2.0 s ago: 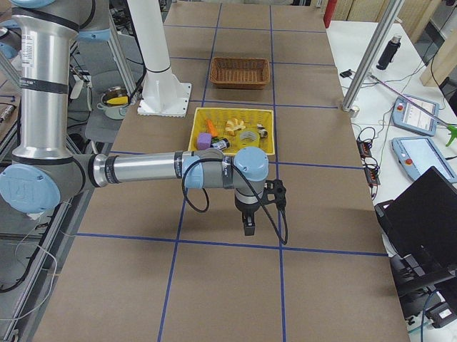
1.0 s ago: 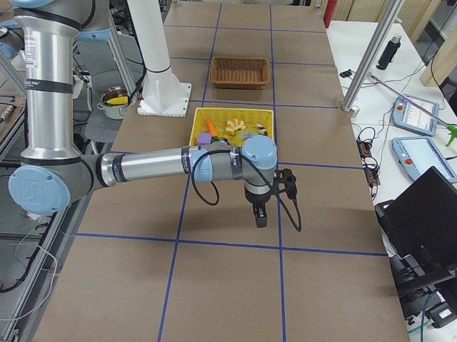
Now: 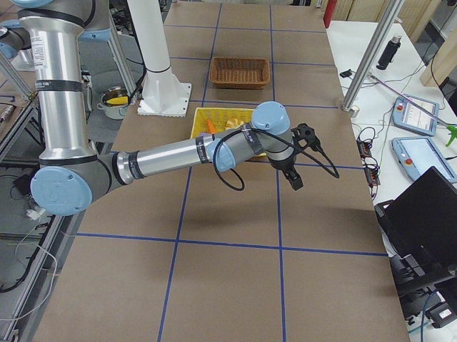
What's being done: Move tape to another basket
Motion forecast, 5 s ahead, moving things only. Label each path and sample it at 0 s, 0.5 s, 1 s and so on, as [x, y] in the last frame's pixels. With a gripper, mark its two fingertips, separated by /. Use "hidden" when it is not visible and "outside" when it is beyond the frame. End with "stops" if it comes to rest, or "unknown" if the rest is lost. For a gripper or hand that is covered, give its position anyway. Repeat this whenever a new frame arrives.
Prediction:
yellow tape roll: hidden hidden [248, 140] [248, 140] [248, 141] [248, 141] [257, 139] [268, 136] [275, 118] [281, 99] [283, 82]
right gripper: [298, 189]/[296, 184] [296, 159]/[297, 155] [291, 136]/[294, 132] [279, 132]/[283, 129] [267, 140]/[271, 137] [256, 149]/[260, 145] [264, 148]/[268, 142] [273, 146]/[278, 139] [280, 128]/[284, 122] [287, 109]/[289, 104] [288, 92]/[290, 88]

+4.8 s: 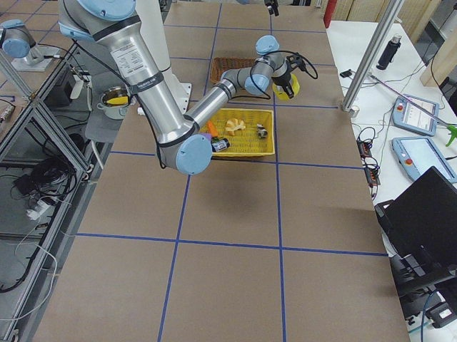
yellow tape roll: [286, 86] [278, 73] [271, 61] [268, 58] [266, 56] [264, 54] [263, 53] [262, 51] [259, 51] [256, 54] [253, 60]
right gripper: [291, 97]/[293, 93] [283, 84]/[284, 80] [275, 70]/[276, 68] [272, 69]/[274, 66] [269, 67]/[271, 65] [275, 75]/[278, 72] [284, 86]/[287, 83] [294, 97]/[296, 94] [305, 129]/[310, 126] [311, 164]/[317, 161] [308, 190]/[314, 187]
left gripper: [271, 14]/[277, 16] [267, 25]/[272, 27] [262, 36]/[267, 38] [260, 37]/[265, 39] [259, 38]/[264, 40] [258, 39]/[263, 41] [258, 39]/[263, 41] [258, 39]/[263, 42] [255, 40]/[260, 43] [251, 43]/[257, 46] [249, 50]/[254, 53]

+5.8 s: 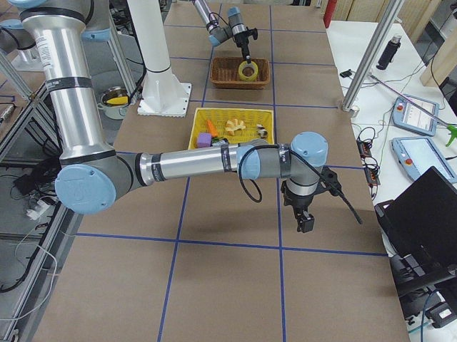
right gripper: [303, 232]/[311, 229] [301, 234]/[308, 232] [299, 237]/[306, 234] [294, 240]/[301, 237] [291, 242]/[298, 239] [286, 247]/[293, 245] [279, 256]/[285, 254] [271, 265]/[277, 263] [267, 268]/[273, 267] [265, 269]/[271, 267] [264, 269]/[270, 268]
left gripper: [245, 61]/[249, 63] [255, 51]/[259, 53] [264, 40]/[269, 42] [271, 32]/[276, 32] outside outside outside outside outside outside outside

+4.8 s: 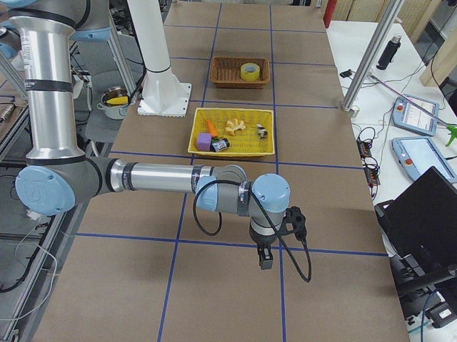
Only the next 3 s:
right gripper: [264, 269]/[270, 268] [264, 268]/[270, 267] [264, 267]/[270, 266] [262, 267]/[268, 266] [259, 268]/[265, 267] [256, 269]/[262, 269] [254, 270]/[260, 269]

